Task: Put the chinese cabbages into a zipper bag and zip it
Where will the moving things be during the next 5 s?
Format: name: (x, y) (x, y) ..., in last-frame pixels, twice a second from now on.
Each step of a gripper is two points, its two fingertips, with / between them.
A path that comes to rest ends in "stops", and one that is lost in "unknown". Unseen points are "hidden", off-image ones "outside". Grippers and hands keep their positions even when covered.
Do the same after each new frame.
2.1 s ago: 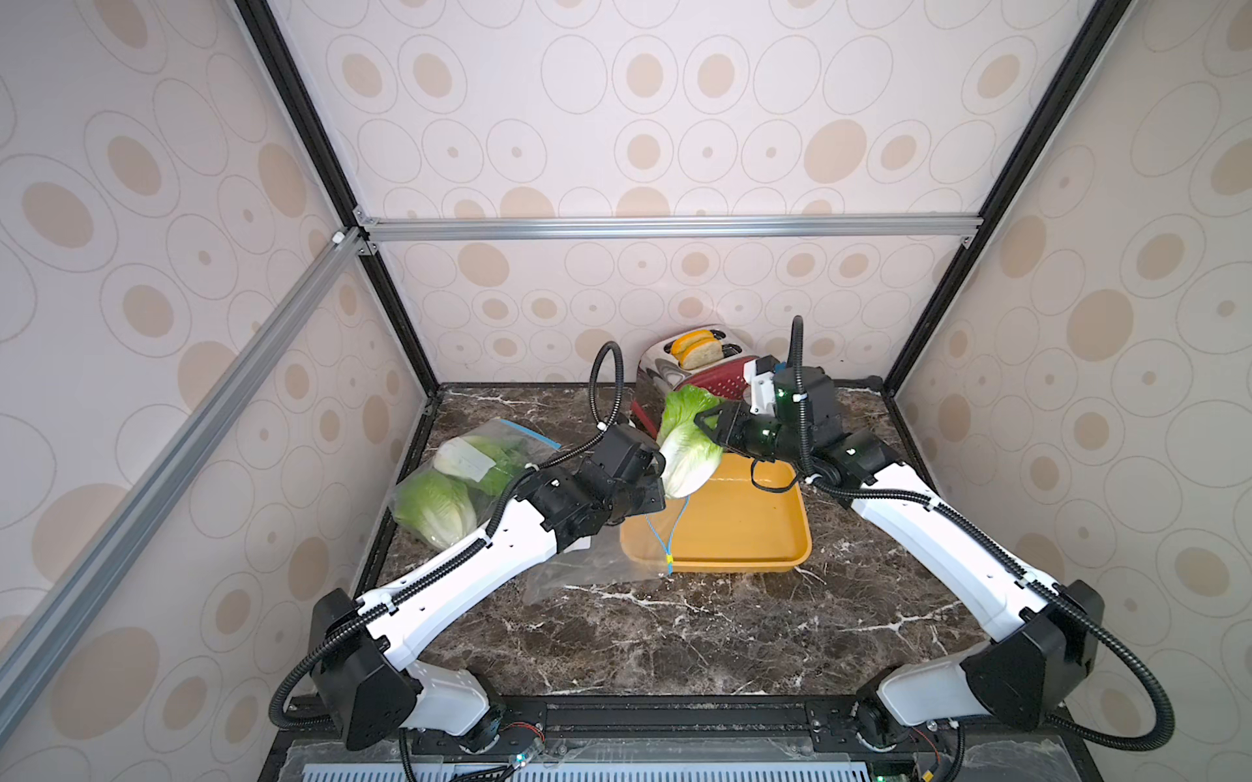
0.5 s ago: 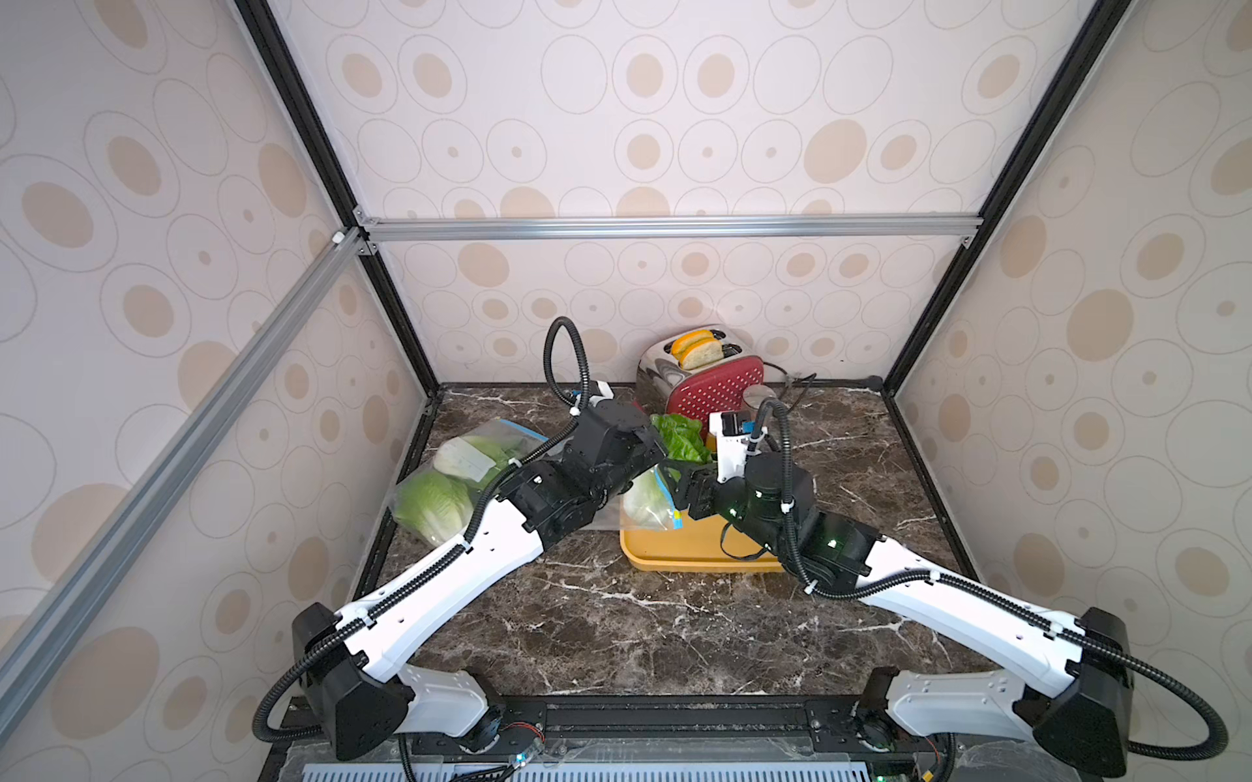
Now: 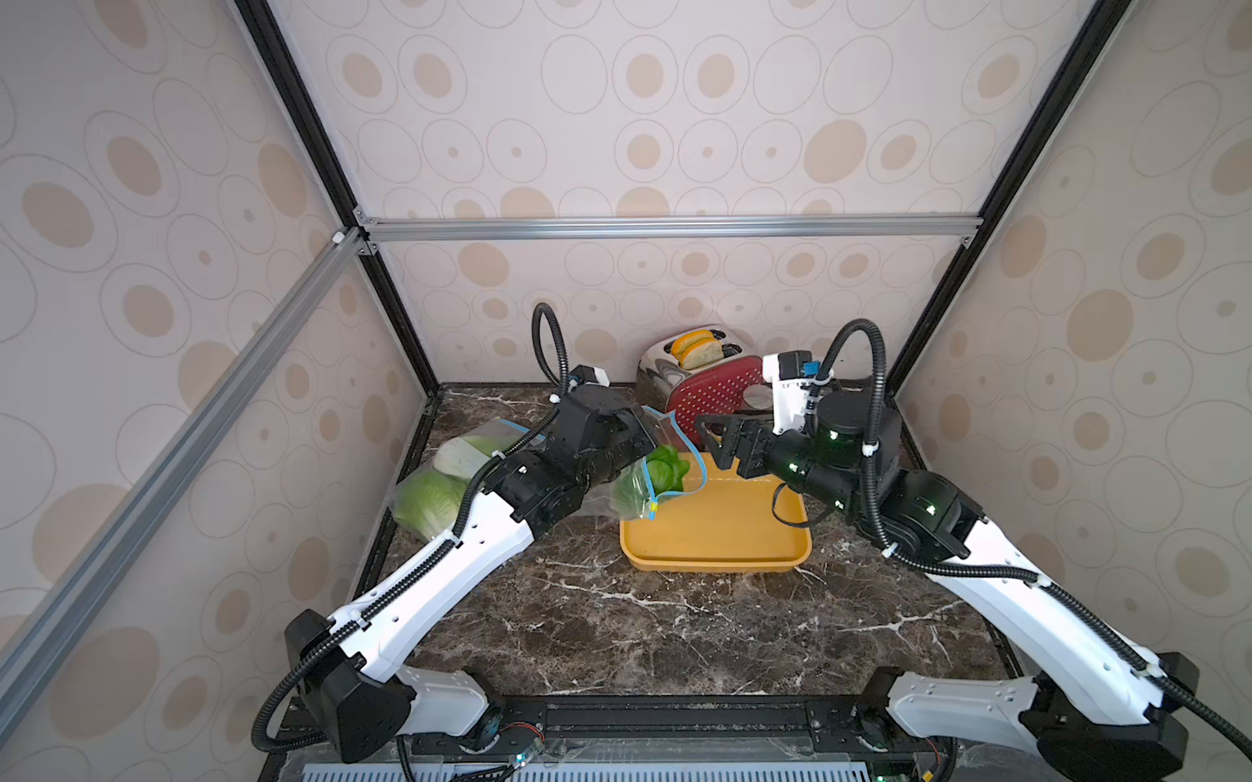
chinese cabbage: (651, 481) (648, 479) (626, 495) (604, 516) (590, 532) (567, 551) (589, 551) (617, 548) (616, 543) (613, 537) (608, 536)
clear zipper bag with blue zip: (644, 473) (646, 463) (628, 475) (609, 492) (595, 503) (579, 525) (604, 524) (634, 518) (630, 512) (627, 507) (621, 506)
robot's left gripper: (650, 421)/(651, 420) (647, 409)/(648, 409) (634, 412)/(635, 412) (596, 436)/(596, 436) (574, 463)/(574, 463) (559, 472)/(560, 472) (613, 465)/(636, 466) (573, 507)/(603, 523) (627, 539)/(650, 564) (644, 547)/(668, 572) (640, 540)/(641, 541)
robot's right gripper: (697, 420)/(733, 417) (701, 449)/(731, 450) (669, 446)/(679, 445) (622, 464)/(623, 464) (610, 472)/(611, 472) (594, 482)/(595, 483) (679, 473)/(680, 474) (672, 466)/(674, 467) (670, 454)/(671, 454) stops

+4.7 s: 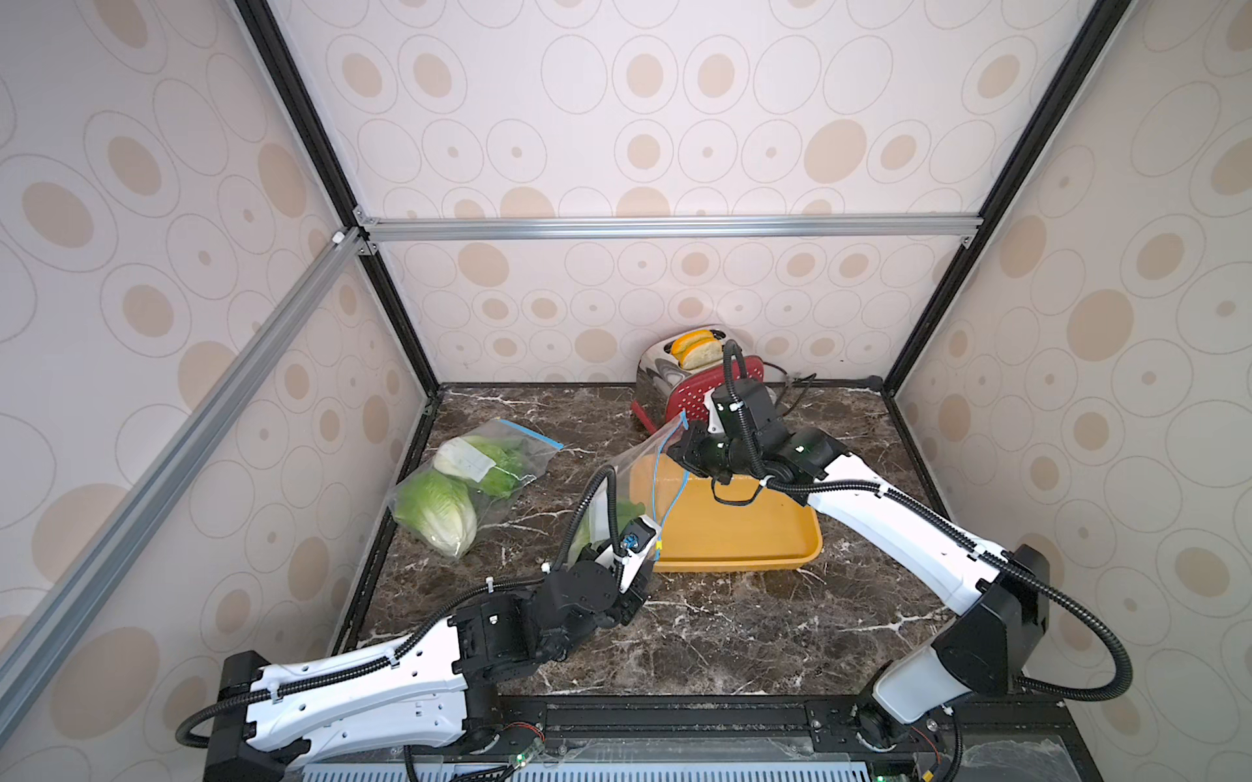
chinese cabbage: (612, 536) (604, 536) (612, 569) (637, 613) (663, 597) (679, 616) (697, 604) (679, 603) (685, 586) (680, 607) (676, 594)
clear zipper bag with blue zip: (626, 506) (618, 506) (610, 536) (637, 581) (670, 570) (692, 585) (714, 572) (703, 570) (711, 558) (706, 576) (703, 564)
robot's left gripper: (641, 541)/(657, 556) (629, 536)/(629, 537) (619, 519)/(619, 519) (625, 524)/(626, 524) (675, 538)/(676, 539) (687, 536)/(687, 537) (688, 531)/(688, 532) (688, 527)/(689, 528) (680, 519)/(684, 527) (685, 513)/(687, 518) (683, 505)/(684, 506)
robot's right gripper: (669, 451)/(671, 451) (672, 444)/(690, 454) (657, 455)/(667, 439) (673, 482)/(675, 450) (702, 499)/(701, 457) (713, 528)/(702, 482) (701, 524)/(691, 493) (696, 517)/(691, 503) stops

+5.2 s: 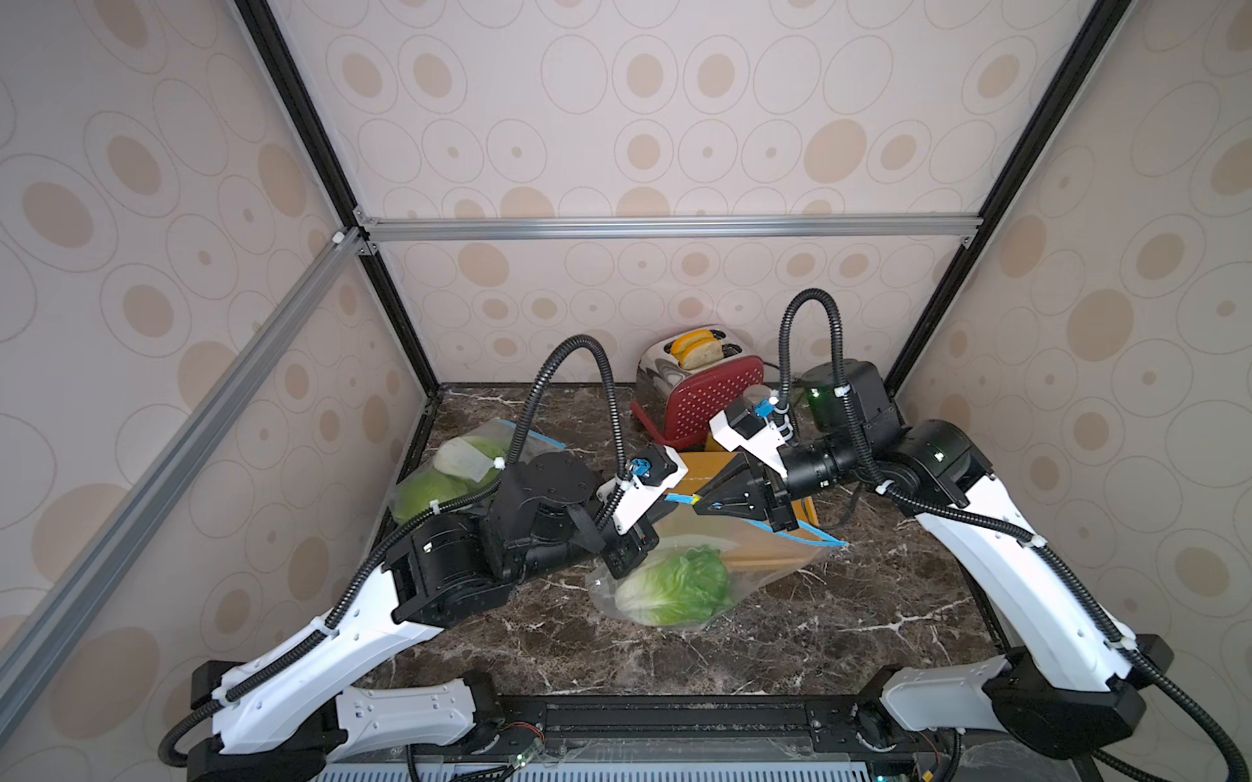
chinese cabbage: (675, 588) (654, 581) (631, 566) (614, 559) (576, 535) (560, 531) (584, 553) stops
clear zipper bag with blue zip: (702, 559) (677, 549) (645, 531) (630, 523) (596, 504) (586, 508) (614, 538) stops
robot's left gripper: (673, 501)/(673, 502) (629, 483)/(630, 483) (585, 469)/(586, 469) (571, 465)/(572, 465) (529, 424)/(530, 425) (596, 513)/(597, 513) (623, 554)/(643, 568) (499, 462)/(565, 468) (436, 513)/(487, 505) (463, 495)/(511, 490) (464, 494)/(512, 489)
robot's right gripper: (696, 507)/(696, 502) (726, 508)/(726, 503) (754, 505)/(755, 501) (756, 511)/(756, 507) (754, 497)/(764, 472) (748, 490)/(766, 467) (758, 476)/(786, 463) (827, 458)/(882, 469) (845, 499)/(899, 512) (825, 495)/(876, 502) (803, 483)/(850, 486)

